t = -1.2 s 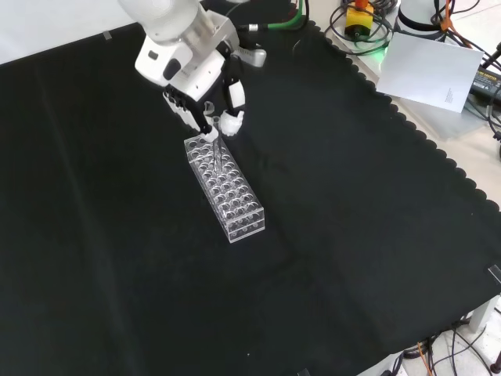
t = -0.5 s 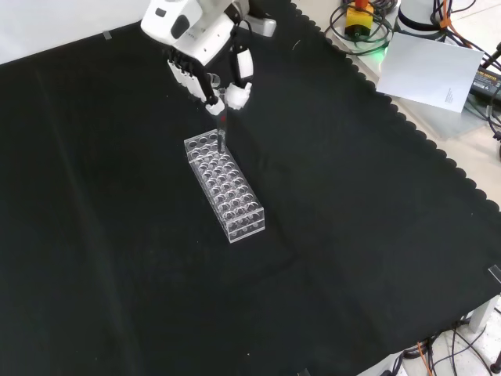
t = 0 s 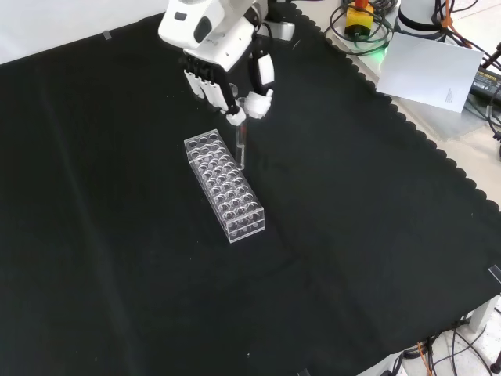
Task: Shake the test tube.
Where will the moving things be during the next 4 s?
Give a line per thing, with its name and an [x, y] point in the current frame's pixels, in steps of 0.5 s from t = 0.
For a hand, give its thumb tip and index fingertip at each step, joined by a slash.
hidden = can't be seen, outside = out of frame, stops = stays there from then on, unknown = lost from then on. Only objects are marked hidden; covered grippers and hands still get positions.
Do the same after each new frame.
clear glass test tube: [241, 134] [226, 118] [209, 93] [205, 93] [216, 116] [224, 132] [223, 130] [217, 122] [211, 113]
white robot hand: [250, 109]/[238, 121] [235, 95]/[223, 106] [217, 75]/[205, 83] [214, 74]/[201, 83] [225, 95]/[213, 106] [234, 110]/[222, 122] [232, 109]/[220, 120] [226, 101]/[214, 112] [220, 94]/[208, 104]

